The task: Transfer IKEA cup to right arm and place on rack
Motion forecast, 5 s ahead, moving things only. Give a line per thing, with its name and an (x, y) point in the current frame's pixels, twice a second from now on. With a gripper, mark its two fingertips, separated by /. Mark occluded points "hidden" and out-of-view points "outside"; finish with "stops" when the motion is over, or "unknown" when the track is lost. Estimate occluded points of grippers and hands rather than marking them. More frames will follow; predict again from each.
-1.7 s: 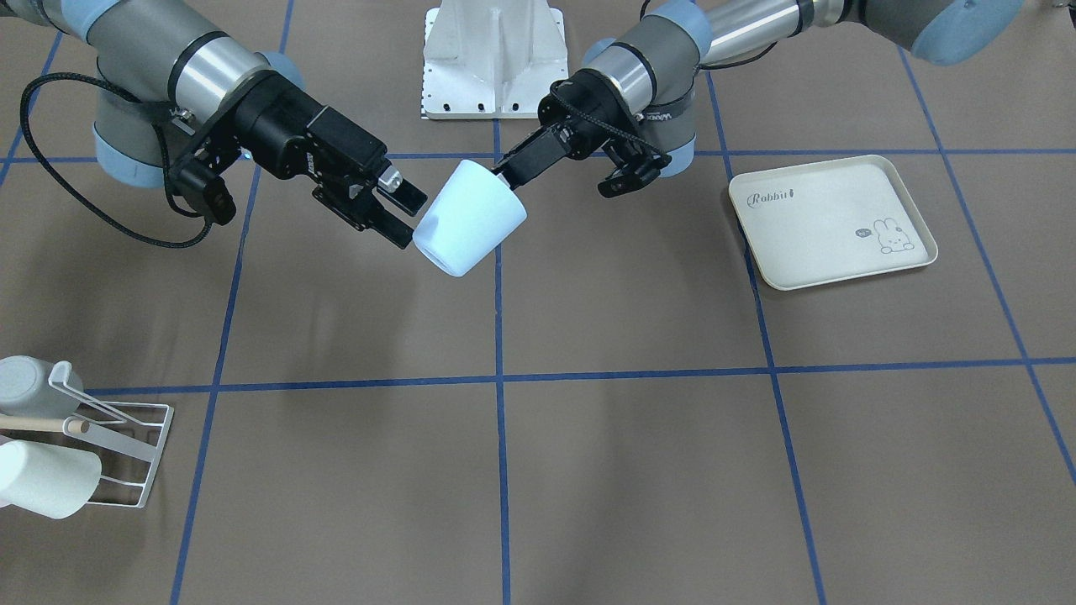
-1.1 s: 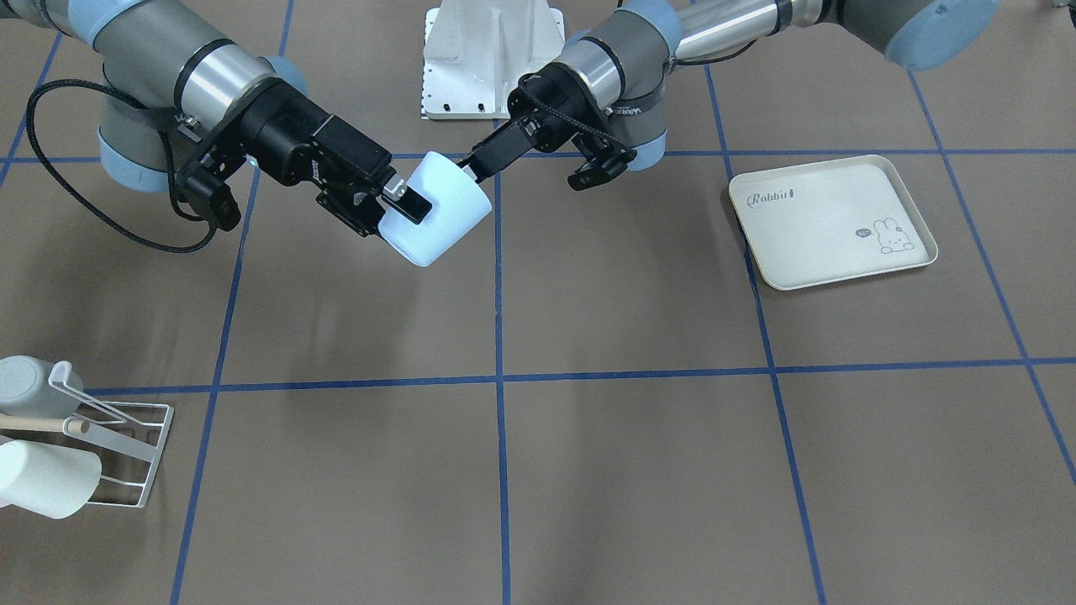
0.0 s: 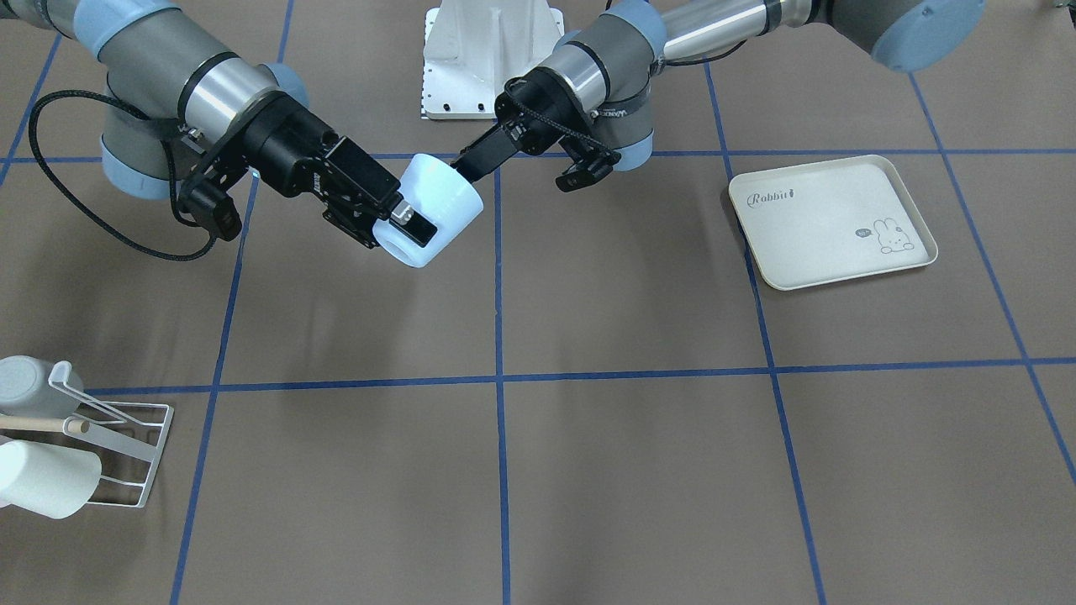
light blue cup: (427, 210) (354, 263) (271, 310) (167, 344) (64, 379) (15, 389) (25, 375) (34, 364) (34, 368) (35, 373) (40, 376)
robot's left gripper: (428, 198)/(428, 198) (429, 199)/(446, 189) (449, 214)/(469, 193) (509, 249)/(515, 221) (570, 275)/(553, 255) (615, 296)/(592, 288) (623, 298)/(600, 292) (627, 297)/(604, 292) (627, 298)/(604, 293) (628, 299)/(605, 295) (635, 298)/(613, 296)
robot's right gripper: (430, 237)/(420, 257) (391, 263)/(382, 285) (255, 361)/(248, 376) (125, 443)/(99, 449) outside outside (10, 409)/outside (35, 394)/outside (39, 397)/outside (48, 404)/outside (61, 407)/outside

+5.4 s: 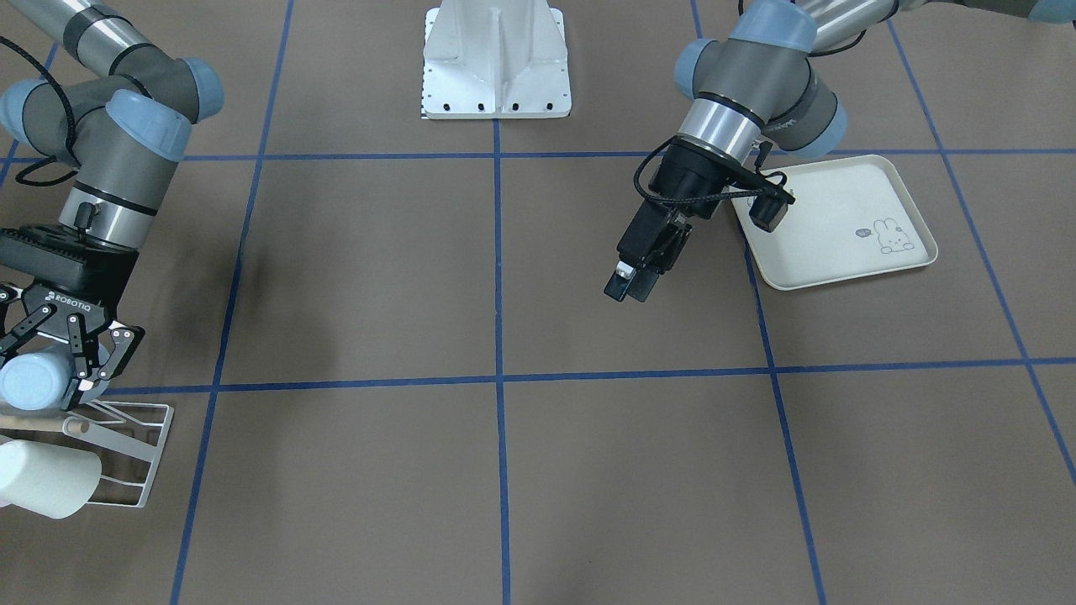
light blue cup: (44, 378) (48, 380) (55, 382) (71, 386) (89, 390) stops
robot's left gripper: (635, 299)/(614, 296) (635, 298)/(614, 296) (636, 300)/(614, 298) (636, 301)/(614, 299) (643, 297)/(621, 295) (742, 309)/(698, 309) (930, 324)/(858, 328) (1065, 288)/(987, 282) outside outside outside
robot's right gripper: (64, 409)/outside (71, 410)/(7, 391) (76, 411)/(12, 392) (98, 407)/(10, 384) (129, 381)/(39, 364) (104, 375)/(8, 366) (2, 366)/outside outside outside outside outside

